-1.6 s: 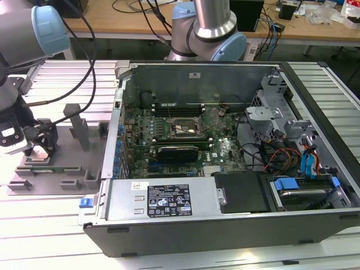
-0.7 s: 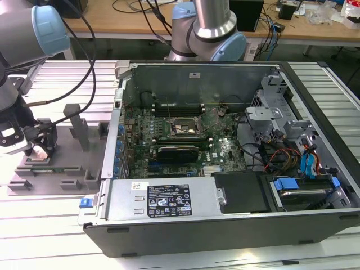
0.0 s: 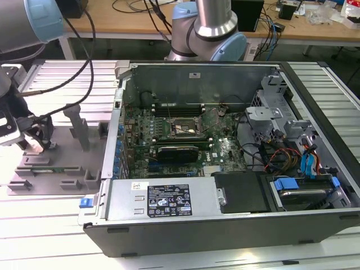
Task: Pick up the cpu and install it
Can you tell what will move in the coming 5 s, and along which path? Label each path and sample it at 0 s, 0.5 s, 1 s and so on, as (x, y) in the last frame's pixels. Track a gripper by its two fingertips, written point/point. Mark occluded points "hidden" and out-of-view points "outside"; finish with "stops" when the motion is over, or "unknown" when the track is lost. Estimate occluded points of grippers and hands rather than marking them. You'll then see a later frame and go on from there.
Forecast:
square silver CPU: (34, 147) (30, 142) (27, 137) (24, 134) (22, 130) (19, 126) (16, 121) (12, 115) (9, 109) (4, 102) (1, 94)
gripper: (50, 149)/(31, 149) (46, 144)/(27, 144) (44, 141)/(25, 141) (42, 137)/(22, 137) (40, 134)/(20, 134) (38, 130)/(17, 130) (34, 125)/(13, 125) (31, 119)/(9, 119) (27, 113)/(5, 113) (24, 107)/(1, 108) (20, 100)/outside

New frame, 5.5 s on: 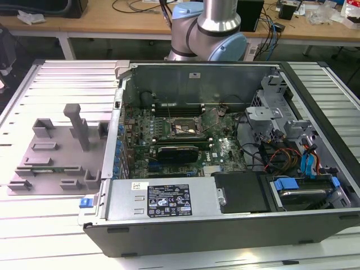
square silver CPU: (0, 85) (0, 79) (0, 75) (0, 74) (0, 74) (1, 74) (5, 74) (10, 74) (14, 74) (19, 74) (26, 74)
gripper: (15, 90)/outside (11, 83)/outside (9, 81)/outside (12, 80)/outside (17, 80)/outside (22, 80)/outside (30, 80)/(4, 80) (34, 80)/(9, 80) (38, 80)/(13, 80) (43, 80)/(17, 80) (50, 80)/(25, 80)

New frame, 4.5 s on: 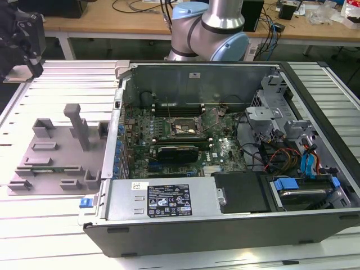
square silver CPU: (19, 74) (26, 74) (33, 74) (40, 74) (46, 74) (53, 74) (59, 74) (64, 74) (70, 74) (80, 74) (89, 74)
gripper: (43, 80)/(17, 80) (50, 80)/(25, 80) (55, 80)/(30, 80) (59, 80)/(34, 80) (65, 80)/(40, 80) (71, 80)/(47, 80) (76, 80)/(52, 80) (82, 80)/(57, 80) (89, 79)/(64, 80) (99, 79)/(74, 80) (108, 79)/(83, 79)

